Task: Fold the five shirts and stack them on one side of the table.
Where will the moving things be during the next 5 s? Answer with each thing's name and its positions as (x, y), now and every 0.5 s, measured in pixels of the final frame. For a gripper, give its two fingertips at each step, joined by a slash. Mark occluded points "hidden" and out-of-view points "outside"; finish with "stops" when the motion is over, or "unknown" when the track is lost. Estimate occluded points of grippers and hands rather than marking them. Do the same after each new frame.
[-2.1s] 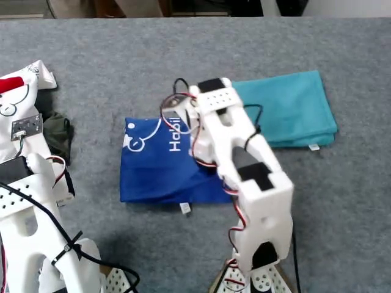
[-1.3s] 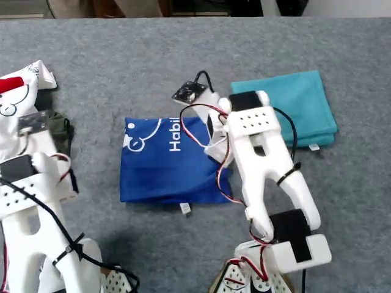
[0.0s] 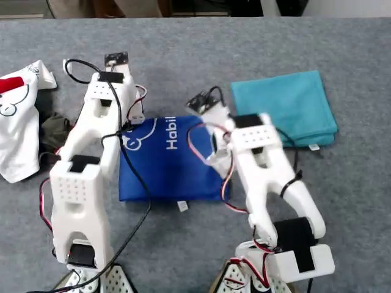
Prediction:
blue printed shirt: (172, 158) (172, 158) (172, 158) (172, 158) (172, 158) (172, 158) (170, 157) (170, 157) (170, 157) (173, 150) (177, 142)
left gripper: (126, 126)/(134, 125) (111, 107)/(119, 106) (95, 88)/(103, 86) (79, 95)/(87, 92) (63, 118)/(70, 116) (65, 125)/(73, 122) (68, 124)/(77, 122) (94, 124)/(116, 122) (118, 128)/(140, 126) (127, 121)/(142, 119) (136, 110)/(142, 110)
right gripper: (221, 167)/(227, 157) (233, 173)/(239, 161) (246, 178)/(252, 164) (234, 179)/(241, 161) (206, 176)/(214, 156) (205, 175)/(214, 160) (206, 171)/(211, 165) (208, 169)/(212, 165) (208, 169)/(213, 165) (211, 161)/(215, 157) (214, 151)/(218, 147)

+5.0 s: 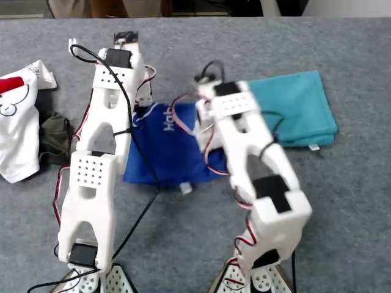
blue printed shirt: (177, 142) (225, 95) (276, 66) (286, 72) (286, 87) (287, 92) (288, 97) (289, 101) stops
left gripper: (136, 110)/(142, 110) (177, 73)/(183, 73) (222, 49)/(229, 48) (236, 56)/(241, 54) (238, 70)/(244, 68) (212, 68)/(221, 67) (186, 66)/(198, 66) (151, 72)/(166, 73) (80, 109)/(98, 110) (9, 145)/(29, 146) (0, 150)/(5, 142)
right gripper: (214, 151)/(218, 147) (261, 103)/(266, 100) (308, 79)/(313, 77) (319, 87)/(324, 84) (319, 99)/(324, 96) (311, 100)/(316, 97) (302, 102)/(308, 98) (297, 102)/(303, 99) (306, 102)/(311, 99) (315, 102)/(320, 100) (326, 93)/(331, 90)

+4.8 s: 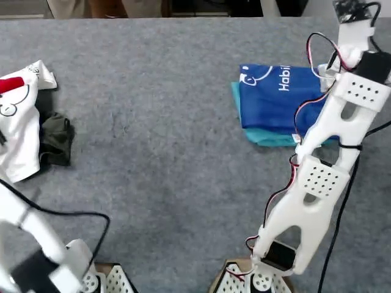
white printed shirt: (17, 121) (17, 121) (29, 121) (147, 195) (137, 196) (136, 197) (149, 187) (177, 192) (184, 195) stops
dark olive shirt: (44, 133) (44, 133) (44, 134) (46, 136) (47, 137) (48, 137) (45, 138) (34, 139) (27, 142) (21, 146) (18, 148)
red shirt: (9, 85) (9, 85) hidden (15, 140) (15, 140) (15, 140) (15, 140) hidden hidden hidden hidden
left gripper: (0, 150)/(5, 142) outside (35, 99)/(42, 98) (125, 140)/(172, 148) (26, 121)/(59, 134) (5, 102)/(35, 103) (20, 111)/(32, 109) outside outside outside outside
right gripper: (326, 93)/(331, 90) (327, 93)/(332, 90) (340, 77)/(346, 73) (327, 81)/(337, 68) (191, 142)/(203, 126) (153, 184)/(163, 169) (159, 155)/(165, 148) (196, 168)/(204, 149) (172, 178)/(178, 156) (131, 184)/(134, 162) (108, 185)/(110, 170)

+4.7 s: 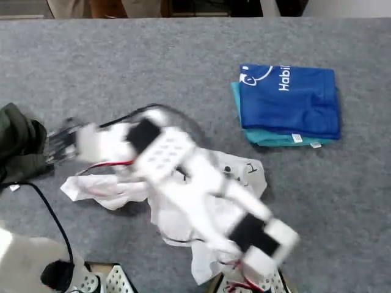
white printed shirt: (186, 197) (188, 195) (191, 193) (196, 188) (201, 184) (198, 177) (172, 148) (150, 124) stops
left gripper: outside outside outside outside (116, 181)/(137, 186) (147, 184)/(162, 196) (109, 130)/(119, 133) (77, 75)/(83, 72) (88, 67)/(109, 63) (133, 122)/(152, 129) (143, 152)/(151, 156)
right gripper: (115, 186)/(116, 165) (103, 184)/(106, 173) (116, 163)/(120, 158) (162, 124)/(166, 120) (193, 109)/(197, 106) (208, 102)/(212, 99) (213, 95)/(217, 91) (216, 89)/(220, 85) (214, 89)/(218, 85) (223, 88)/(227, 84) (225, 88)/(229, 84)

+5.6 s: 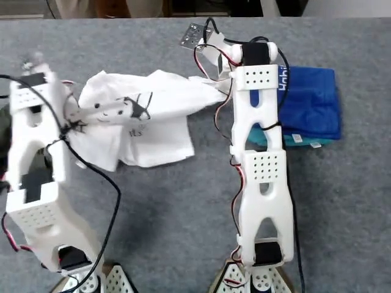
white printed shirt: (138, 117) (133, 114) (135, 114) (136, 114) (136, 114) (136, 114) (138, 112) (140, 112) (130, 128) (120, 144) (112, 158)
left gripper: (73, 124)/(79, 126) (68, 103)/(77, 100) (117, 126)/(133, 127) (152, 145)/(175, 148) (169, 151)/(185, 153) (177, 152)/(185, 154) (157, 142)/(164, 143) (122, 132)/(129, 133) (87, 159)/(93, 160) (52, 186)/(58, 187) (24, 207)/(29, 207)
right gripper: (225, 88)/(229, 84) (225, 88)/(229, 84) (225, 88)/(229, 84) (226, 87)/(230, 83) (227, 87)/(231, 83) (227, 87)/(231, 83) (228, 86)/(232, 81) (230, 89)/(233, 84) (229, 114)/(233, 105) (228, 140)/(233, 126) (223, 164)/(227, 148)

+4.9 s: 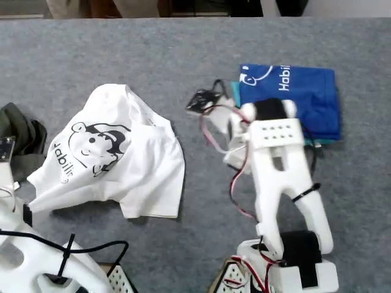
white printed shirt: (112, 157) (112, 158) (112, 158) (111, 158) (111, 158) (111, 157) (110, 154) (129, 168) (176, 205) (208, 230) (178, 205)
left gripper: (24, 208)/(29, 208) (24, 203)/(29, 202) (23, 197)/(28, 196) (22, 192)/(27, 190) (22, 192)/(27, 190) (20, 189)/(25, 187) (14, 182)/(20, 180) (9, 190)/(14, 189) (4, 222)/(9, 222) (0, 242)/(4, 243) (0, 209)/(1, 211)
right gripper: (227, 160)/(232, 143) (206, 180)/(206, 164) (185, 201)/(180, 185) (164, 221)/(154, 206) (157, 214)/(151, 205) (157, 205)/(153, 199) (167, 191)/(164, 184) (209, 186)/(211, 180) (299, 196)/(311, 190) (365, 192)/(384, 183) (320, 132)/(336, 112)

